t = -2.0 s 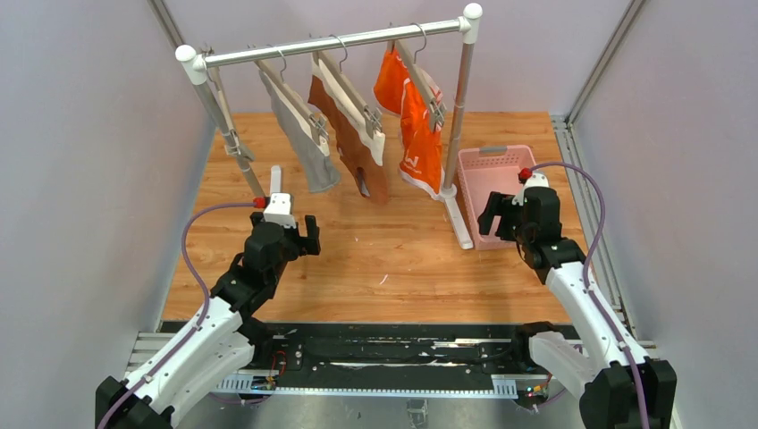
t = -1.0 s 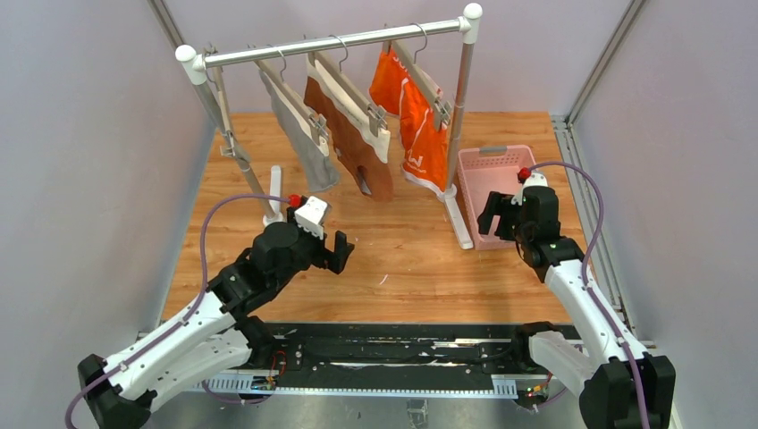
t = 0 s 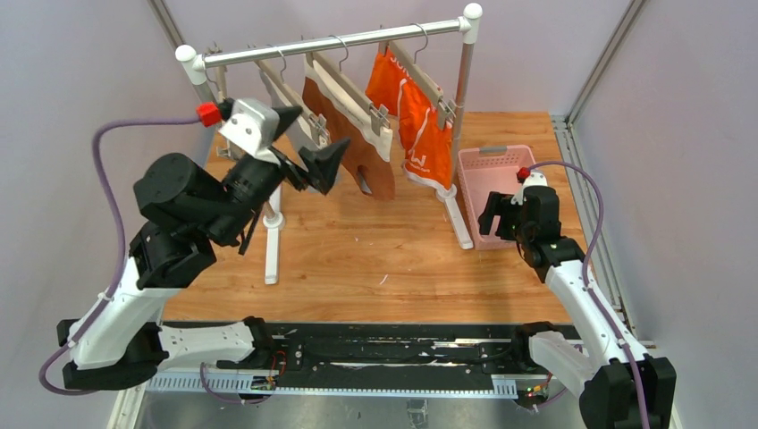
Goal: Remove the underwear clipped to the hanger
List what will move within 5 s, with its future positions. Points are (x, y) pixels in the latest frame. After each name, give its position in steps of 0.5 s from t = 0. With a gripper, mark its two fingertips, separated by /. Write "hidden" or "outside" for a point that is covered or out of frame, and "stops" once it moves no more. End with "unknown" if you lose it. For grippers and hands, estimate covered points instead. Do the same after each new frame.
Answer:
grey underwear: (303, 140) (301, 140) (293, 142) (292, 136) (288, 127) (284, 118) (294, 121) (287, 124) (282, 121) (282, 116) (279, 107)
beige clip hanger: (291, 95) (290, 95) (283, 97) (278, 92) (278, 82) (277, 73) (285, 78) (280, 81) (275, 79) (269, 76) (269, 69)
brown underwear: (352, 133) (353, 133) (351, 134) (351, 135) (348, 132) (345, 129) (349, 130) (343, 134) stops
robot's left gripper: (305, 106)/(352, 135) (286, 49)/(334, 60) (282, 70)/(329, 79) (269, 83)/(310, 90) (276, 88)/(308, 91) (275, 95)/(298, 97) (259, 95)/(292, 97) (233, 70)/(271, 75) (239, 89)/(269, 97) (251, 103)/(264, 106) (262, 107)/(264, 107)
robot's right gripper: (481, 218)/(511, 221) (479, 219)/(509, 222) (478, 222)/(506, 224) (477, 220)/(505, 222) (478, 221)/(503, 223) (477, 222)/(502, 224) (476, 223)/(500, 225) (474, 224)/(496, 226) (475, 224)/(496, 225) (474, 228)/(495, 230) (473, 230)/(493, 231)

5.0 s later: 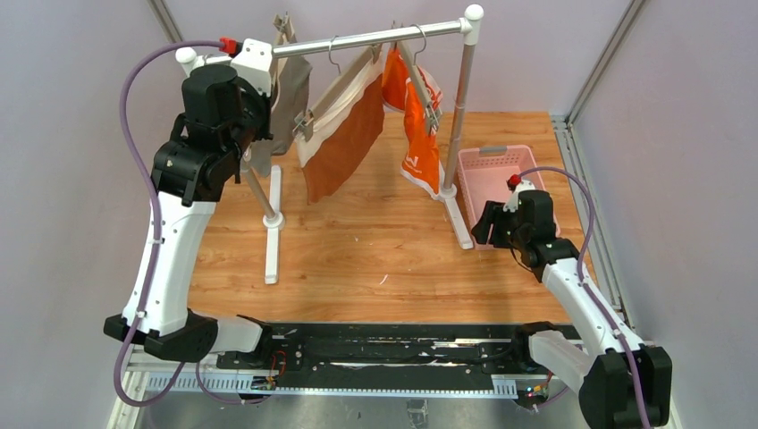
grey underwear: (278, 107) (277, 97) (282, 170) (308, 234) (345, 263) (368, 262) (383, 256) (384, 251) (387, 256) (385, 255) (375, 270)
beige clip hanger: (269, 69) (267, 64) (275, 145) (301, 212) (339, 239) (362, 235) (379, 231) stops
brown underwear: (340, 129) (339, 128) (338, 130) (345, 137) (355, 142) (344, 128) stops
robot's left gripper: (262, 106)/(264, 106) (258, 103)/(260, 103) (266, 161)/(267, 162) (295, 234)/(297, 234) (328, 262)/(329, 263) (349, 251)/(349, 252) (362, 250)/(362, 251) (366, 243)/(367, 244) (366, 246)/(366, 247) stops
robot's right gripper: (473, 230)/(493, 232) (471, 231)/(491, 233) (469, 231)/(487, 233) (462, 220)/(481, 222) (444, 205)/(461, 204) (440, 203)/(455, 190) (433, 210)/(440, 195) (427, 212)/(430, 204) (423, 215)/(426, 207) (421, 211)/(426, 201) (423, 207)/(426, 201)

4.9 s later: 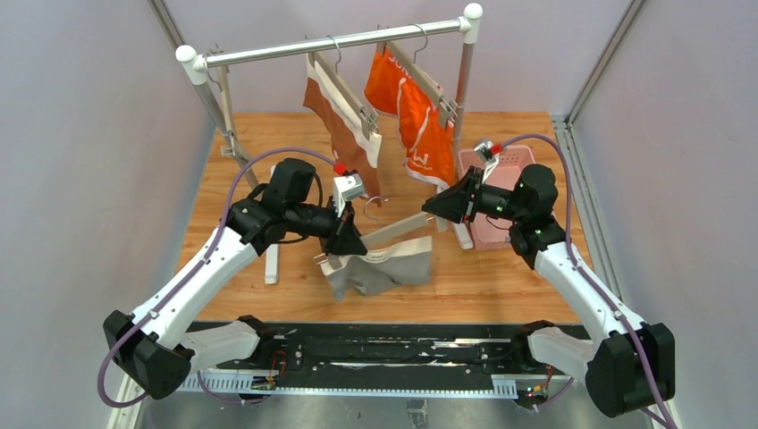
grey underwear: (379, 268) (358, 278) (360, 276) (378, 266) (382, 263) (380, 264) (381, 272) (391, 267) stops
beige clip hanger: (384, 231) (387, 225) (394, 214) (400, 206) (404, 201) (404, 198) (407, 199) (413, 200) stops
robot's left gripper: (367, 250)/(367, 251) (366, 247)/(367, 248) (375, 237)/(375, 238) (385, 229)/(385, 229) (390, 227)/(391, 228) (392, 223)/(392, 225) (391, 222)/(394, 233) (381, 223)/(388, 241) (382, 233)/(385, 241) (377, 223)/(382, 237) (378, 223)/(383, 238)
robot's right gripper: (424, 206)/(425, 203) (426, 211)/(435, 195) (406, 238)/(414, 213) (401, 220)/(412, 194) (396, 199)/(399, 187) (396, 194)/(396, 191) (399, 195)/(399, 192) (403, 195)/(403, 192) stops

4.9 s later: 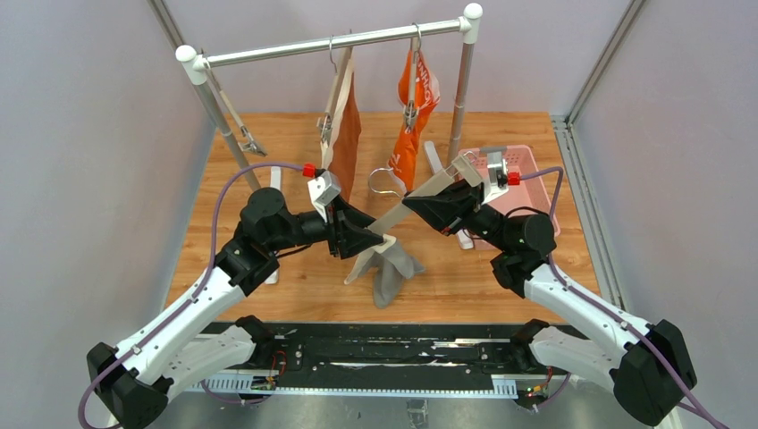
grey underwear: (387, 269) (388, 269) (390, 278) (394, 284) stops
beige clip hanger: (415, 200) (415, 200) (416, 200) (414, 200) (411, 199) (410, 200) (411, 200) (410, 198) (381, 195) (348, 189) (261, 151)
robot's left gripper: (377, 223)/(383, 238) (378, 226)/(383, 241) (381, 236)/(381, 238) (377, 227)/(382, 245) (382, 224)/(387, 238) (383, 224)/(387, 236) (385, 228)/(386, 233) (385, 231)/(386, 235) (351, 226)/(352, 229) (324, 227)/(326, 230) (247, 199)/(250, 201)
robot's right gripper: (405, 196)/(406, 193) (405, 196)/(405, 193) (405, 197)/(405, 194) (404, 197)/(405, 194) (398, 196)/(398, 193) (395, 199)/(396, 196) (397, 201)/(397, 198) (395, 201)/(396, 196) (391, 211)/(397, 193) (388, 211)/(396, 191) (400, 209)/(413, 192)

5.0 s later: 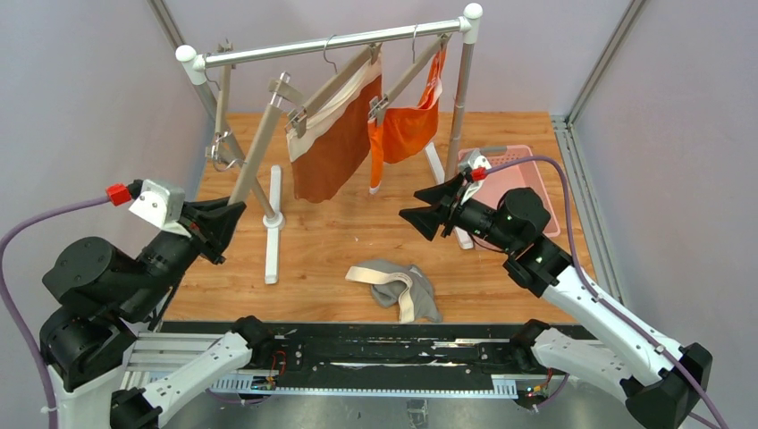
beige clip hanger: (253, 148) (236, 152) (280, 131) (298, 106) (280, 82) (265, 70) (263, 68) (260, 80) (259, 93) stops
brown underwear: (333, 130) (332, 132) (337, 128) (339, 130) (339, 130) (340, 130) (341, 129) (343, 130) (347, 134) stops
robot's left gripper: (242, 198)/(246, 199) (229, 191)/(234, 192) (274, 163)/(278, 164) (289, 142)/(293, 143) (273, 118)/(277, 119) (256, 102)/(260, 103) (260, 103)/(264, 103) (249, 106)/(262, 107) (229, 96)/(255, 99) (241, 78)/(271, 87) (312, 67)/(337, 80)
robot's right gripper: (400, 210)/(414, 193) (402, 216)/(416, 199) (403, 220)/(416, 204) (406, 222)/(420, 205) (406, 222)/(420, 206) (406, 225)/(420, 209) (406, 226)/(420, 210) (406, 226)/(419, 210) (404, 227)/(417, 211) stops

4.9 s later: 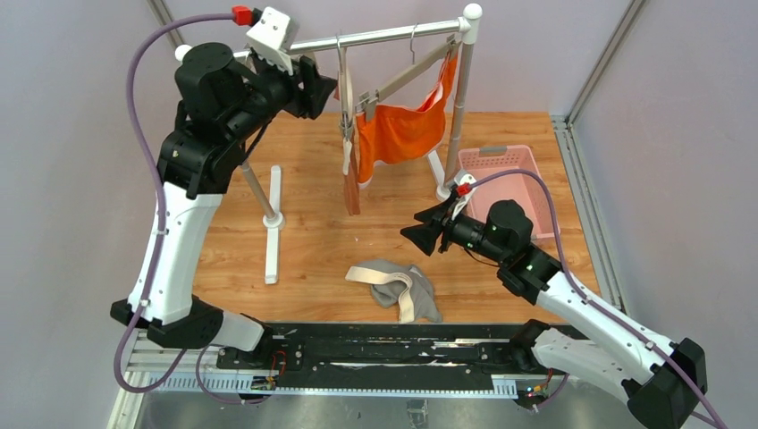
grey underwear: (397, 288) (397, 288) (402, 287) (426, 262) (489, 211) (508, 187) (502, 191) (498, 207) stops
brown underwear: (349, 135) (351, 132) (352, 133) (353, 129) (349, 119) (341, 108) (338, 110) (337, 111) (335, 155) (329, 232) (338, 267)
beige clip hanger: (345, 88) (345, 88) (345, 87) (344, 85) (341, 78) (340, 67) (338, 63) (332, 63) (328, 117) (329, 197) (347, 236)
robot's left gripper: (309, 67)/(334, 79) (307, 75)/(333, 89) (316, 73)/(342, 87) (335, 78)/(359, 90) (334, 81)/(359, 91) (326, 81)/(350, 90) (331, 85)/(337, 87) (327, 84)/(329, 85) (320, 130)/(321, 131) (310, 215)/(311, 216) (329, 255)/(330, 256)
robot's right gripper: (401, 230)/(413, 216) (398, 266)/(414, 252) (400, 299)/(411, 288) (422, 276)/(423, 274) (502, 191)/(505, 191) (519, 173)/(522, 173) (496, 178)/(523, 178) (492, 182)/(520, 182) (487, 181)/(515, 181) (463, 188)/(486, 185) (438, 198)/(446, 179)

